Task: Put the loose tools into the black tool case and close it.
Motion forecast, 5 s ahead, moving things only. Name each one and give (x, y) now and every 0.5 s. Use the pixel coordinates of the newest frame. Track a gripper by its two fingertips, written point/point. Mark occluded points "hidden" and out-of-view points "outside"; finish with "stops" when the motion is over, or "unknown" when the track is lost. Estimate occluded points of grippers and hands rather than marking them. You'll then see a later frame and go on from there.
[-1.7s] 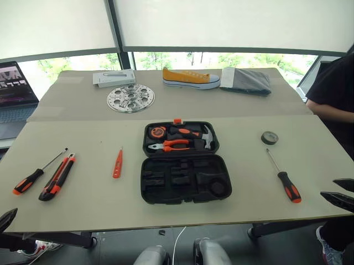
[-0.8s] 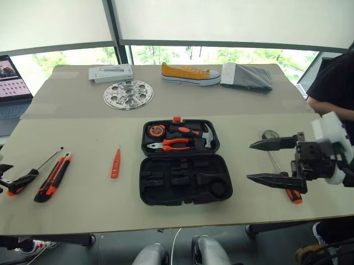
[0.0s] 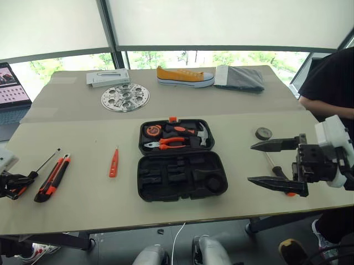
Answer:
black and orange screwdriver: (29, 177) (107, 164) (175, 157) (174, 158) (174, 158) (175, 158) (177, 158) (176, 158) (172, 159) (171, 159) (169, 159)
black and orange screwdriver: (280, 175) (283, 176) (285, 177) (287, 178) (289, 179) (290, 180) (292, 182) (290, 180) (286, 178) (285, 177) (257, 169)
orange voltage tester pen: (114, 163) (117, 162) (119, 160) (121, 159) (122, 158) (124, 158) (127, 157) (125, 158) (121, 160) (119, 161) (117, 162)
black and orange utility knife: (53, 178) hidden (59, 173) (60, 172) (61, 171) (63, 169) (67, 167) (70, 167) hidden (58, 176) (56, 177)
roll of black tape: (263, 134) (265, 134) (268, 135) (270, 136) (273, 136) (275, 137) (277, 139) (275, 138) (270, 136) (268, 135) (267, 134)
black plastic tool case: (180, 162) (182, 161) (184, 160) (186, 160) (187, 159) (189, 159) (191, 158) (190, 158) (186, 159) (184, 160) (182, 159)
left gripper: (29, 177)/(34, 180) (107, 163)/(111, 166) (175, 155)/(176, 159) (177, 155)/(178, 159) (178, 155)/(179, 158) (179, 155)/(180, 158) (180, 156)/(180, 159) (173, 148)/(172, 159) (158, 141)/(158, 164) (149, 149)/(152, 175) (146, 153)/(146, 180)
right gripper: (251, 147)/(247, 179) (258, 159)/(252, 189) (265, 167)/(256, 195) (265, 165)/(254, 192) (264, 162)/(252, 189) (264, 160)/(250, 186) (263, 158)/(249, 184) (282, 165)/(264, 184) (303, 177)/(281, 185) (294, 181)/(277, 184) (263, 169)/(256, 174)

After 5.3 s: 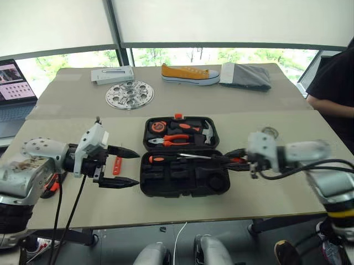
black and orange screwdriver: (217, 159) (202, 160) (199, 160) (200, 160) (197, 158) (189, 160) (189, 162) (190, 163) stops
black and orange utility knife: (56, 176) (55, 176) (54, 176) (54, 176) (54, 176) (54, 176) hidden hidden (50, 181) (59, 173) hidden
left gripper: (141, 156)/(139, 183) (145, 153)/(145, 180) (147, 152)/(147, 178) (147, 150)/(147, 176) (145, 148)/(147, 174) (146, 148)/(147, 174) (147, 147)/(148, 173) (149, 146)/(149, 172) (121, 153)/(129, 174) (68, 176)/(86, 188) (112, 161)/(117, 166)
right gripper: (222, 156)/(222, 165) (206, 156)/(206, 164) (202, 155)/(204, 163) (200, 144)/(199, 166) (202, 154)/(203, 163) (194, 155)/(195, 164) (190, 157)/(191, 164) (186, 159)/(186, 163) (187, 139)/(185, 147) (196, 139)/(191, 168) (197, 140)/(189, 167)

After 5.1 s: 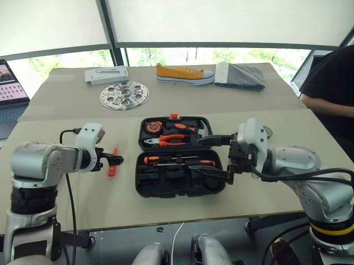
orange voltage tester pen: (113, 162) (111, 157) (136, 153) (166, 166) (166, 169) (168, 169) (168, 169) (168, 170) stops
black and orange utility knife: hidden hidden (57, 173) (56, 173) (58, 172) (60, 171) (61, 171) (61, 171) hidden (62, 171) (65, 172)
roll of black tape: (264, 132) (267, 133) stops
left gripper: (121, 158)/(123, 161) (115, 157)/(114, 163) (136, 153)/(135, 156) (161, 164)/(161, 168) (162, 165)/(160, 171) (170, 160)/(165, 168) (175, 160)/(170, 166) (163, 163)/(163, 167) (101, 169)/(113, 177) (41, 183)/(62, 189) (61, 174)/(71, 178)
right gripper: (197, 141)/(189, 167) (203, 144)/(194, 169) (210, 155)/(201, 181) (211, 157)/(200, 183) (213, 158)/(202, 185) (213, 158)/(202, 185) (214, 158)/(203, 183) (213, 155)/(203, 180) (198, 153)/(192, 180) (183, 153)/(183, 182) (187, 152)/(185, 182)

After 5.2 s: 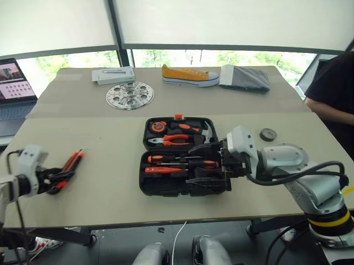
black and orange utility knife: (66, 172) (133, 173) (173, 182) (176, 182) (176, 182) (177, 182) (176, 182) stops
roll of black tape: (268, 135) (268, 135) (269, 135) (272, 136) (272, 136) (273, 137) (271, 136) (266, 133) (252, 142) (229, 159) (214, 176)
left gripper: (69, 171)/(74, 174) (131, 172)/(134, 178) (167, 181)/(168, 189) (169, 179)/(171, 190) (172, 172)/(174, 179) (175, 175)/(175, 179) (173, 154)/(171, 170) (177, 139)/(172, 163) (178, 144)/(171, 169) (174, 152)/(164, 177) (171, 157)/(161, 183)
right gripper: (188, 152)/(185, 182) (204, 161)/(198, 190) (215, 167)/(206, 195) (216, 165)/(205, 193) (216, 165)/(205, 193) (217, 167)/(206, 195) (248, 146)/(234, 166) (263, 129)/(252, 143) (247, 140)/(241, 151) (227, 161)/(224, 170) (215, 179)/(214, 186)

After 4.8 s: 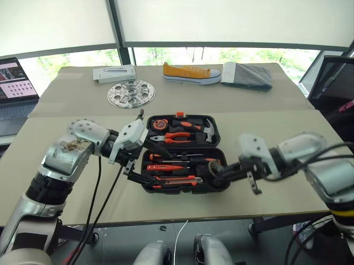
black and orange screwdriver: (170, 156) (170, 157) (169, 157) (168, 159) (165, 162) (163, 166) (163, 169) (165, 173) (166, 176) (165, 176) (167, 170)
black and orange screwdriver: (197, 162) (196, 162) (195, 162) (194, 164) (192, 168) (190, 172) (191, 175) (193, 180) (194, 182) (193, 181) (195, 174)
orange voltage tester pen: (166, 168) (166, 168) (165, 168) (164, 170) (161, 174) (158, 178) (158, 181) (160, 186) (161, 189) (161, 189) (163, 183)
black and orange utility knife: (174, 181) (174, 182) (173, 182) (172, 185) (169, 189) (167, 193) (167, 197) (169, 202) (171, 206) (170, 206) (173, 197)
roll of black tape: (216, 169) (214, 177) (214, 178) (214, 181) (212, 186) (211, 191) (212, 195) (215, 201) (217, 202) (217, 202) (219, 191)
black plastic tool case: (184, 156) (183, 156) (182, 156) (181, 158) (179, 161) (177, 165) (178, 168) (180, 172) (181, 174) (181, 174) (182, 166)
left gripper: (171, 157)/(159, 183) (169, 155)/(161, 181) (165, 152)/(162, 178) (143, 150)/(147, 165) (138, 163)/(140, 172) (133, 175)/(133, 179) (130, 180)/(130, 182) (133, 184)/(133, 188) (136, 166)/(137, 168) (137, 144)/(139, 147) (141, 140)/(141, 144)
right gripper: (216, 173)/(214, 181) (216, 173)/(215, 186) (217, 164)/(217, 185) (226, 152)/(222, 165) (224, 165)/(222, 173) (223, 177)/(222, 181) (224, 180)/(224, 183) (225, 180)/(225, 183) (229, 162)/(222, 169) (221, 144)/(214, 150) (214, 139)/(213, 143)

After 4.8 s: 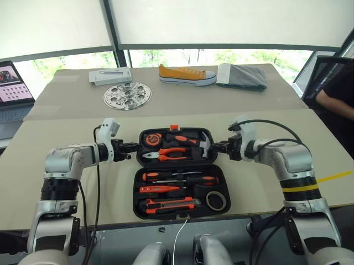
black and orange screwdriver: (165, 176) (170, 163) (171, 150) (181, 161) hidden hidden hidden hidden hidden hidden hidden
black and orange screwdriver: (192, 181) (199, 165) (198, 152) (209, 165) hidden hidden hidden hidden hidden hidden hidden
orange voltage tester pen: (160, 189) (167, 173) (168, 157) (179, 170) hidden hidden hidden hidden hidden hidden hidden
black and orange utility knife: (170, 205) (178, 184) (176, 168) (188, 183) hidden hidden hidden hidden hidden hidden hidden
roll of black tape: (216, 201) (222, 177) (218, 164) (235, 179) hidden hidden hidden hidden hidden hidden hidden
black plastic tool case: (180, 174) (184, 153) (187, 139) (202, 168) (201, 173) (199, 172) (200, 171) (201, 172) stops
left gripper: (140, 145)/(140, 149) (142, 133)/(142, 137) (144, 127)/(144, 131) (124, 140)/(136, 151) (129, 145)/(138, 157) (158, 152)/(160, 158) (183, 153)/(183, 156) (193, 159)/(192, 162) (194, 164)/(193, 167) stops
right gripper: (212, 145)/(211, 148) (217, 130)/(217, 135) (226, 126)/(225, 131) (250, 153)/(241, 159) (249, 176)/(245, 184) (236, 176)/(235, 180) (235, 174)/(236, 176) (231, 181)/(232, 183) (226, 185)/(226, 188) (230, 176)/(230, 179) (230, 186)/(230, 189)

